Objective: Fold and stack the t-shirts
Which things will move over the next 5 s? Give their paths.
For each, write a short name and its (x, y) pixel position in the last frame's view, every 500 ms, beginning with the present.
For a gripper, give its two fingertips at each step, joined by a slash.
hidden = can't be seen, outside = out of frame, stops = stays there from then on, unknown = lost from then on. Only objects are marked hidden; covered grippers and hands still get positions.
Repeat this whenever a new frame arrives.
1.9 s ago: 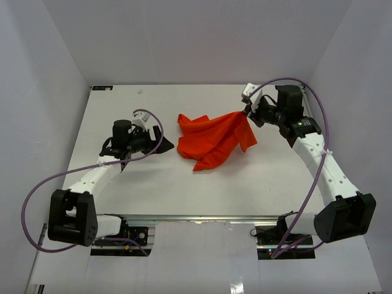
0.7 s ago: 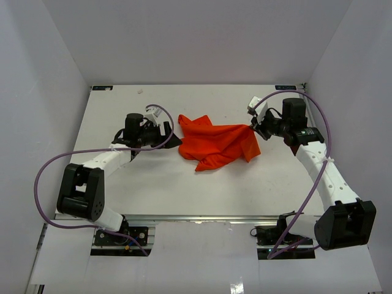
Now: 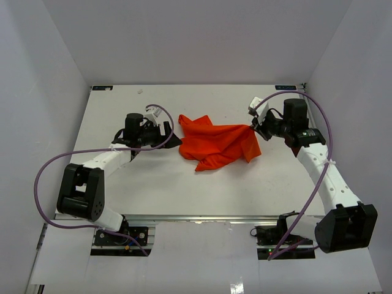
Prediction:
red t-shirt: (217, 143) (219, 143) (220, 143) (228, 145) (230, 145) (230, 146) (230, 146) (230, 146) (233, 143) (233, 131) (230, 107)
robot's left gripper: (170, 142)/(182, 142) (170, 142)/(182, 142) (170, 142)/(182, 142) (172, 138)/(183, 139) (179, 137)/(189, 138) (188, 134)/(198, 137) (194, 138)/(202, 142) (199, 142)/(201, 143) (198, 136)/(198, 136) (188, 101)/(188, 101) (169, 61)/(169, 61)
robot's right gripper: (250, 127)/(250, 127) (252, 126)/(252, 126) (253, 126)/(253, 126) (264, 125)/(264, 125) (263, 125)/(263, 125) (262, 126)/(262, 126) (261, 126)/(261, 126) (263, 126)/(263, 126) (265, 124)/(265, 124) (270, 111)/(270, 111) (284, 69)/(284, 69)

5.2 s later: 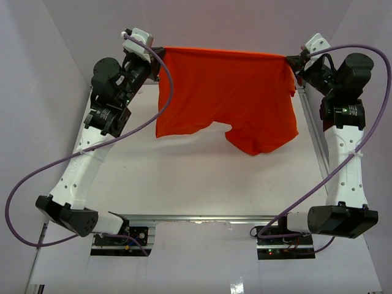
red t-shirt: (229, 97) (218, 97) (210, 121) (203, 146) (200, 161) stops
robot's left gripper: (163, 48)/(163, 48) (149, 49)/(149, 49) (144, 92)/(144, 92) (141, 121)/(141, 121) (140, 133)/(140, 133) (141, 135)/(141, 135) stops
robot's right gripper: (287, 57)/(287, 57) (284, 57)/(284, 57) (242, 108)/(242, 108) (197, 148)/(197, 148) (175, 183)/(173, 176) (200, 150)/(201, 141) (214, 136)/(215, 131) (208, 147)/(211, 143) (207, 152)/(211, 149) (207, 150)/(210, 148) (206, 151)/(208, 149)

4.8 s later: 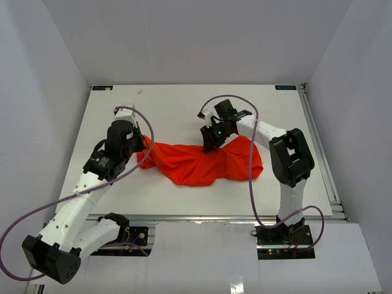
red t-shirt: (201, 161) (201, 161) (202, 159) (201, 136) (208, 100) (218, 85) (221, 77) (217, 105) (210, 143) (204, 142) (201, 136)
robot's left gripper: (142, 136)/(142, 136) (142, 136)/(142, 136) (141, 136)/(141, 136) (134, 107)/(134, 107) (119, 67)/(119, 67) (117, 55)/(117, 55) (94, 42)/(94, 42) (104, 46)/(104, 46) (142, 102)/(142, 102) (138, 105)/(138, 105) (139, 101)/(139, 101)
robot's right gripper: (204, 152)/(207, 150) (208, 155)/(211, 153) (208, 145)/(208, 145) (243, 96)/(243, 96) (292, 46)/(292, 46) (310, 29)/(310, 29) outside (327, 11)/(327, 11) (261, 88)/(261, 88) (251, 91)/(251, 91) (251, 84)/(251, 84)

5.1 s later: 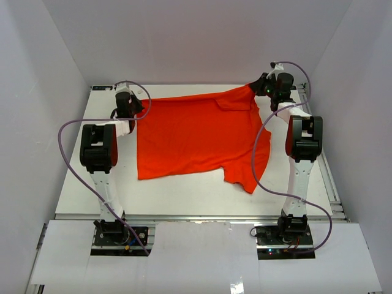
red t-shirt: (201, 135) (201, 137) (201, 140) (201, 141) stops
robot's left gripper: (139, 101)/(139, 101) (137, 102)/(137, 102) (138, 106)/(138, 106) (139, 111)/(139, 111) (140, 116)/(140, 116) (140, 118)/(140, 118) (134, 122)/(142, 121) (132, 114)/(137, 112) (150, 117)/(153, 115) (150, 125)/(153, 123) (146, 124)/(152, 121)
robot's right gripper: (251, 85)/(251, 85) (250, 94)/(250, 94) (251, 96)/(251, 96) (251, 102)/(251, 102) (252, 104)/(252, 104) (251, 106)/(251, 106) (251, 112)/(254, 112) (257, 99)/(258, 99) (235, 114)/(235, 114) (241, 121)/(241, 121) (241, 121)/(242, 121)

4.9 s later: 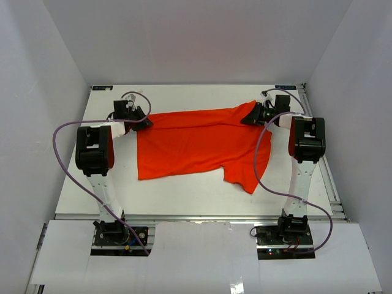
red t-shirt: (203, 143) (203, 143) (203, 143) (203, 143) (203, 143) (203, 143) (203, 143) (203, 143) (202, 143) (203, 133) (204, 125)
robot's left gripper: (148, 125)/(152, 124) (133, 106)/(144, 101) (134, 166)/(144, 155) (136, 184)/(143, 174) (139, 181)/(144, 173) (141, 176)/(141, 176) (141, 176)/(141, 176) (141, 176)/(141, 176) (141, 176)/(141, 176) (136, 148)/(136, 148) (134, 130)/(134, 130)
robot's right gripper: (241, 121)/(242, 121) (248, 111)/(252, 105) (258, 158)/(258, 144) (259, 158)/(260, 145) (260, 158)/(261, 146) (264, 165)/(263, 151) (264, 166)/(263, 157) (263, 166)/(262, 159) (265, 156)/(265, 155) (270, 133)/(270, 133) (268, 114)/(268, 114)

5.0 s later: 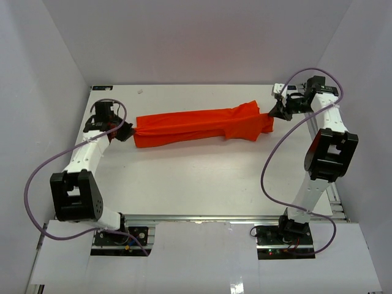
robot's left gripper: (134, 131)/(134, 131) (134, 121)/(134, 121) (136, 123)/(136, 123) (137, 126)/(137, 126) (136, 126)/(136, 126) (136, 128)/(136, 128) (136, 128)/(136, 128) (135, 128)/(135, 128) (132, 131)/(137, 124) (121, 117)/(133, 105) (121, 125)/(135, 113)
robot's right gripper: (268, 115)/(268, 115) (259, 112)/(259, 112) (258, 112)/(258, 112) (254, 110)/(254, 110) (252, 111)/(252, 111) (250, 105)/(250, 105) (249, 98)/(249, 98) (246, 106)/(247, 106) (245, 107)/(249, 103) (248, 101)/(259, 94) (247, 105)/(260, 105)

